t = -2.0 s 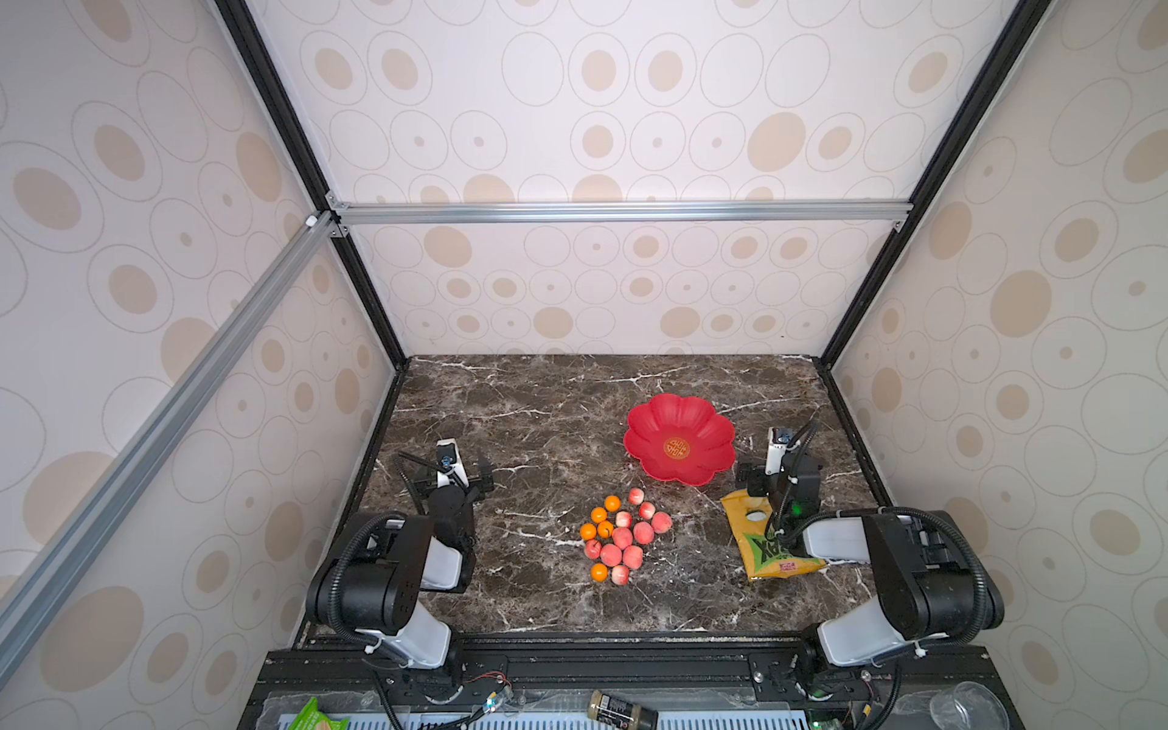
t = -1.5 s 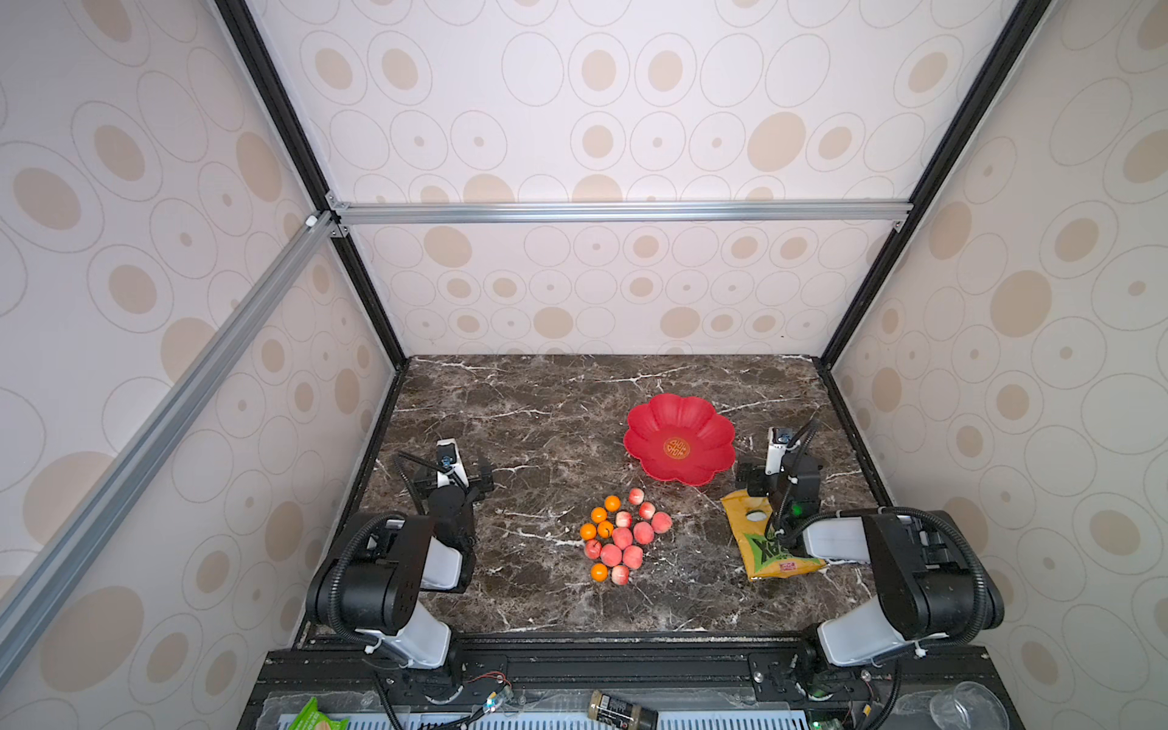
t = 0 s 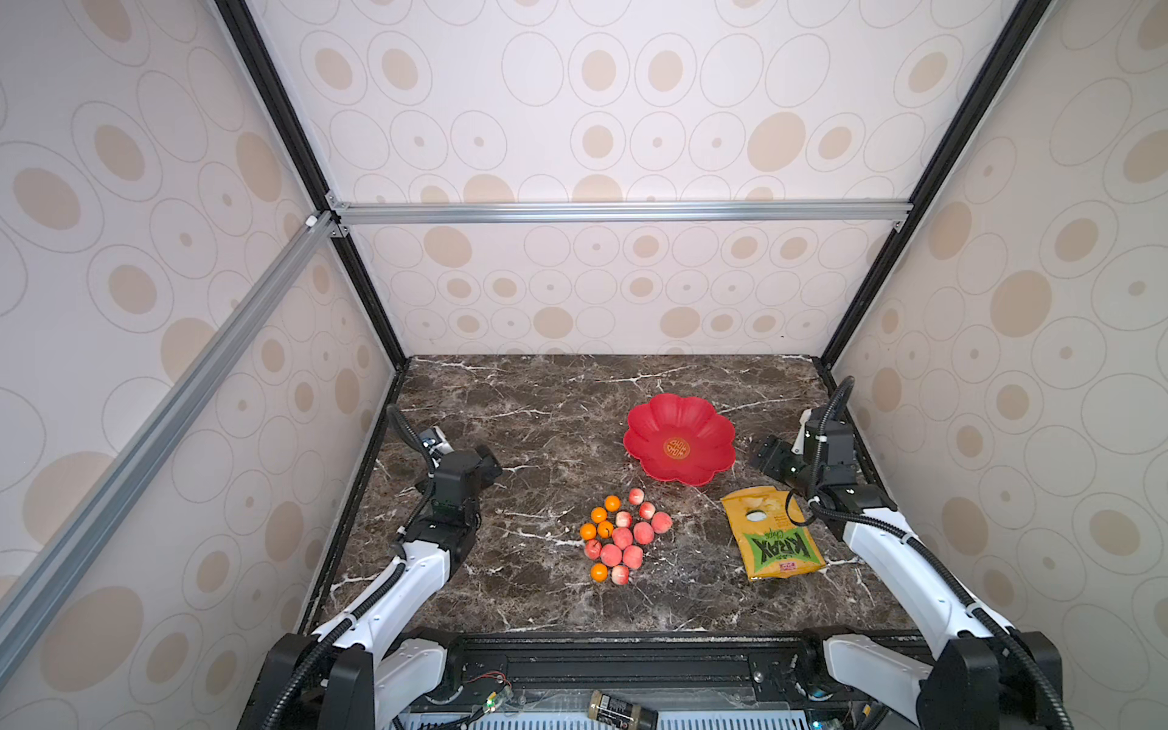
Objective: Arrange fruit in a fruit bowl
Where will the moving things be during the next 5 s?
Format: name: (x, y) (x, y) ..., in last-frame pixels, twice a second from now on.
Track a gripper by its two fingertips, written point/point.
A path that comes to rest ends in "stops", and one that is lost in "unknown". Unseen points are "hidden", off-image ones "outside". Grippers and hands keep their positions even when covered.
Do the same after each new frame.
left gripper: (480, 449)/(500, 462) (554, 471)/(561, 494) (602, 484)/(599, 511) (618, 489)/(612, 516) stops
right gripper: (746, 453)/(761, 440) (705, 493)/(712, 471) (672, 514)/(675, 488) (659, 522)/(661, 497) (657, 528)/(657, 505) stops

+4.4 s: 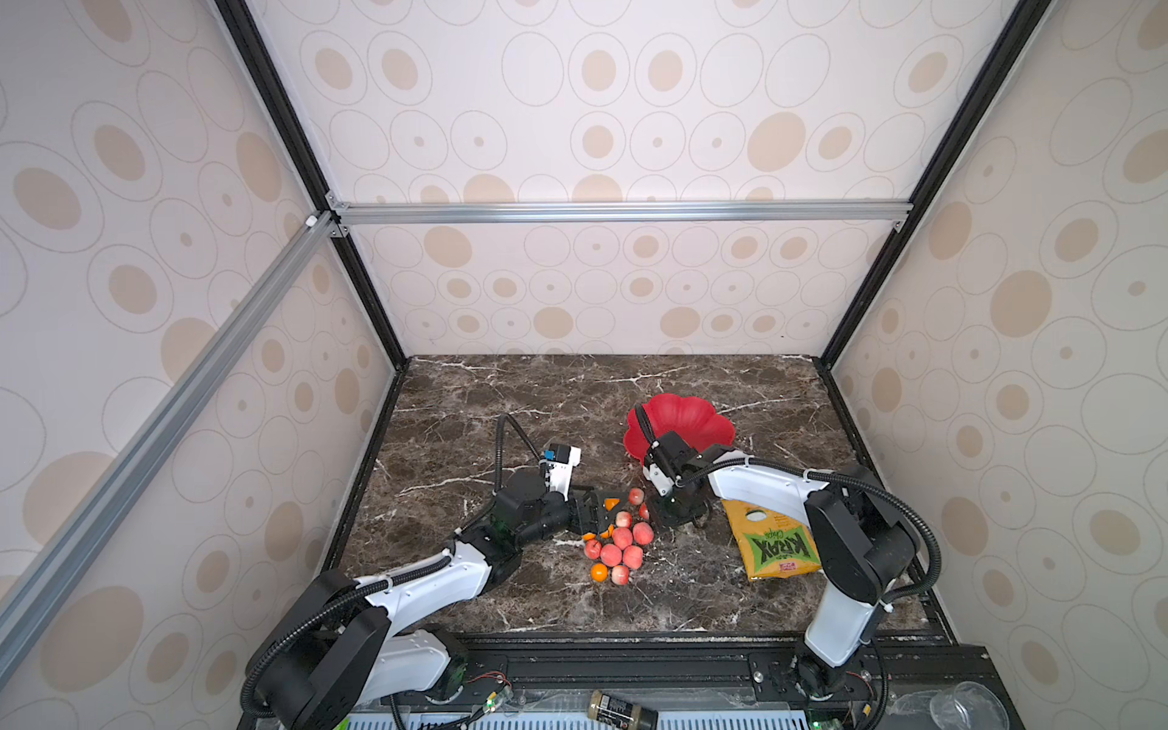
left gripper: (622, 493)/(617, 520) (622, 493)/(617, 520) (632, 487)/(628, 508) (655, 456)/(650, 470) (665, 445)/(658, 457) (659, 428)/(653, 442) (651, 424)/(646, 439) (645, 431)/(640, 445) (639, 437)/(634, 452) (628, 460)/(623, 474) (618, 487)/(612, 504)
right gripper: (661, 529)/(659, 513) (661, 529)/(659, 513) (667, 521)/(664, 505) (676, 485)/(677, 468) (671, 451)/(678, 438) (660, 437)/(671, 426) (658, 435)/(671, 425) (662, 436)/(672, 423) (665, 437)/(674, 422) (672, 470)/(676, 452) (668, 505)/(667, 487)

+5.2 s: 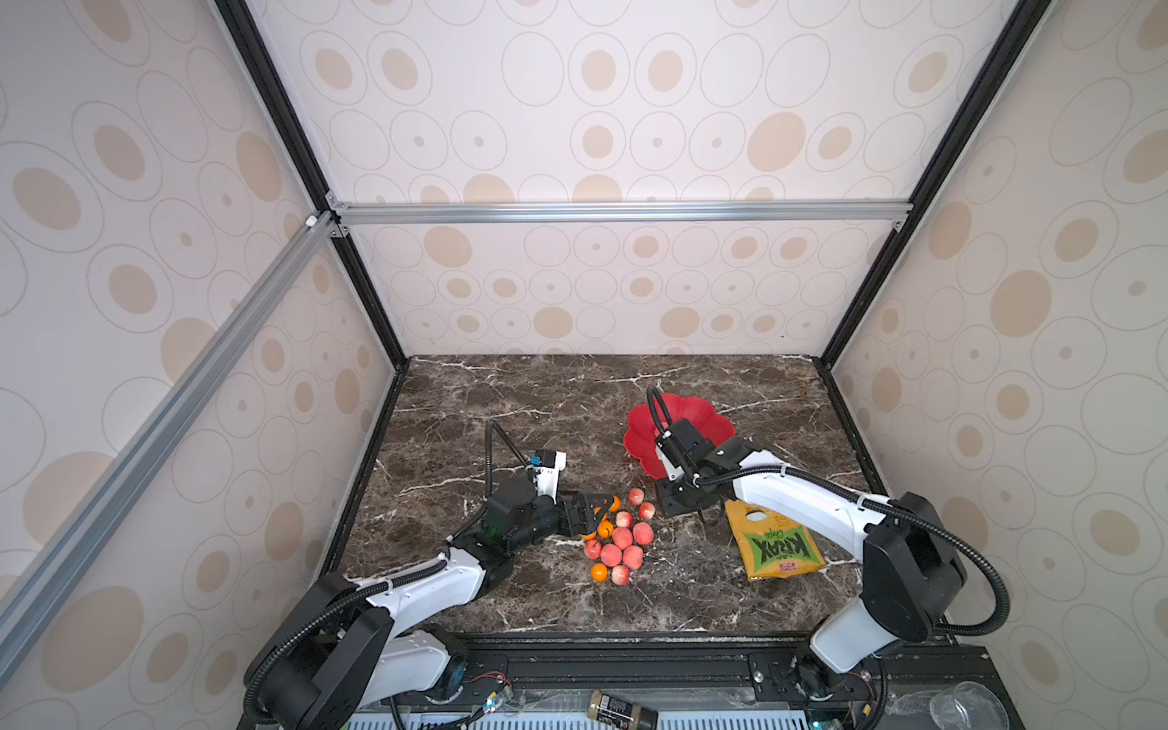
right gripper: (662, 515)/(661, 496) (651, 521)/(649, 501) (638, 519)/(639, 500) (627, 523)/(640, 509) (630, 529)/(647, 516) (631, 535)/(651, 522) stops

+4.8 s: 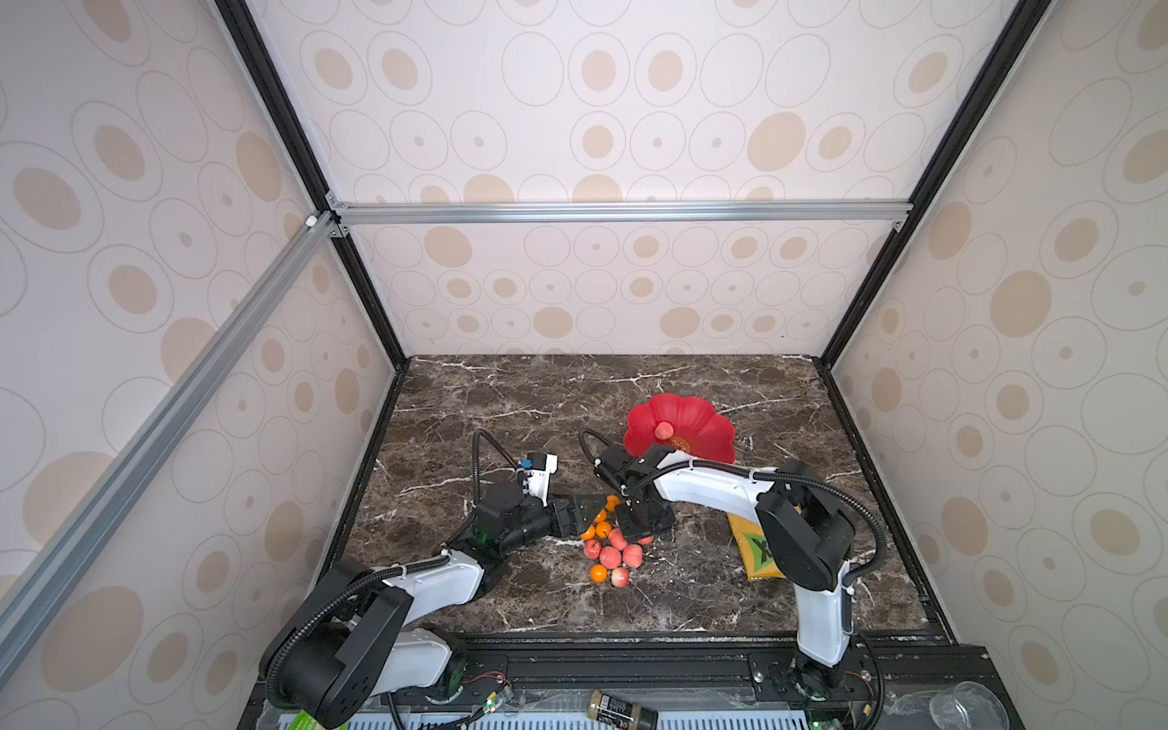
pink peach: (642, 535) (644, 533) (667, 500) (684, 465) (690, 436) (686, 431) stops
left gripper: (606, 496)/(600, 515) (608, 493)/(602, 511) (628, 460)/(623, 476) (647, 433)/(642, 447) (661, 420)/(655, 432) (668, 420)/(661, 433) (668, 424)/(659, 439) (668, 425)/(659, 442) (668, 425)/(659, 442) (665, 438)/(654, 456) (644, 478)/(630, 498)
right gripper: (631, 540)/(652, 529) (633, 538)/(653, 527) (656, 504)/(676, 494) (673, 468)/(694, 460) (679, 437)/(701, 433) (675, 431)/(697, 429) (673, 429)/(695, 429) (672, 430)/(694, 430) (670, 429)/(696, 431) (684, 433)/(709, 431) (683, 480)/(703, 471)

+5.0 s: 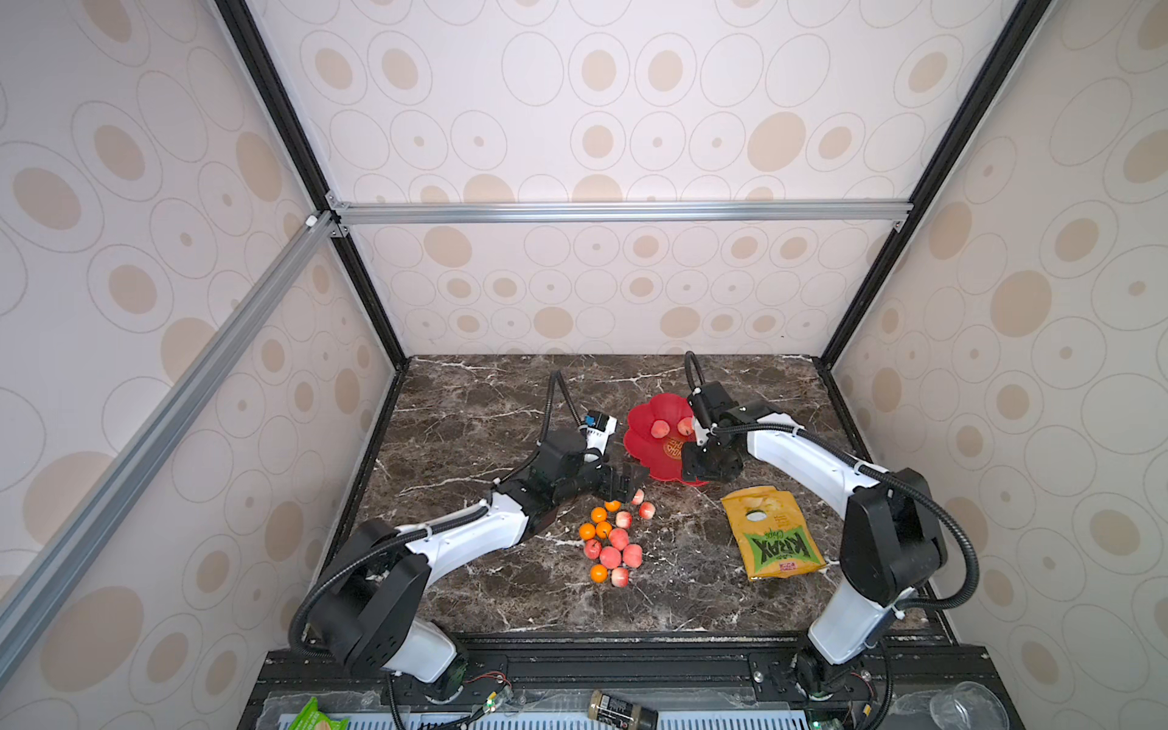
left gripper: (644, 478)/(630, 498) (617, 507)/(608, 535) (607, 525)/(597, 552) (606, 529)/(597, 554) (607, 529)/(597, 554) (607, 528)/(598, 553) (608, 527)/(599, 553) (608, 527)/(599, 553) (608, 526)/(599, 552) (611, 520)/(603, 546) (613, 513)/(606, 540)
right gripper: (683, 480)/(703, 471) (653, 529)/(664, 513) (638, 546)/(647, 527) (631, 555)/(640, 537) stops

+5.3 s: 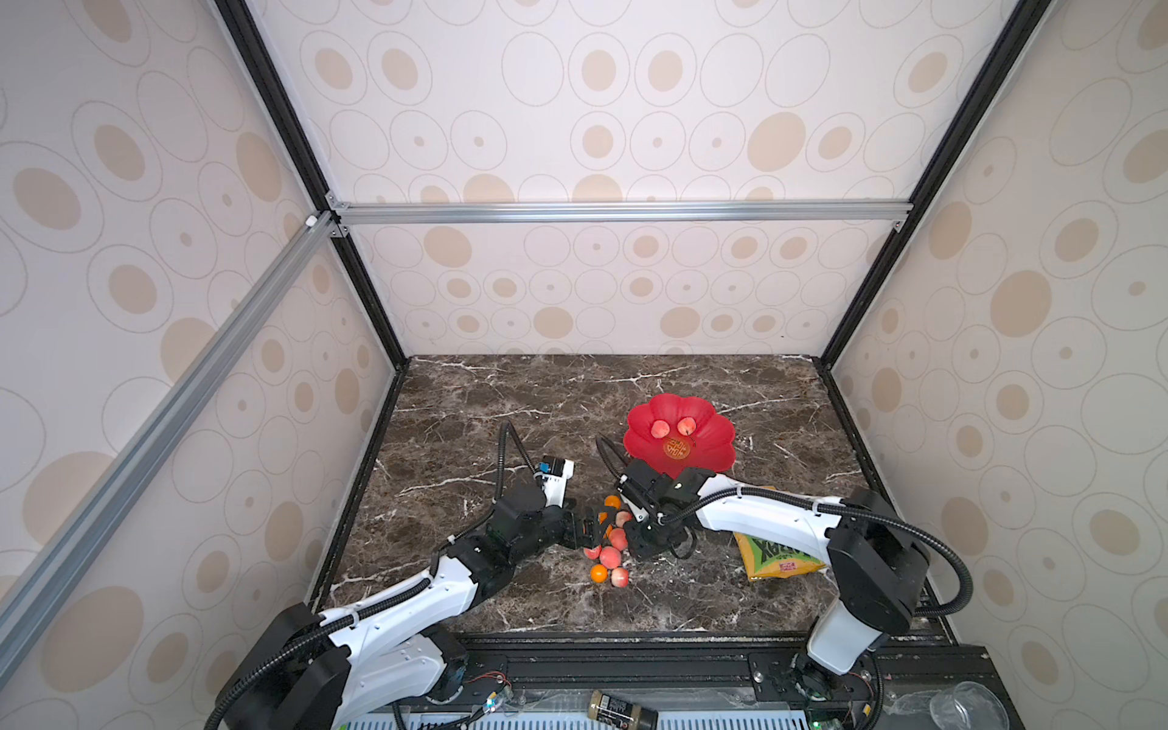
left gripper: (615, 509)/(608, 537) (633, 487)/(623, 512) (646, 469)/(636, 492) (656, 455)/(646, 476) (666, 440)/(657, 460) (664, 436)/(655, 455) stops
right gripper: (631, 558)/(644, 544) (650, 532)/(661, 518) (659, 506)/(672, 493) (661, 479)/(678, 469) (664, 453)/(684, 445) (665, 447)/(685, 440) stops

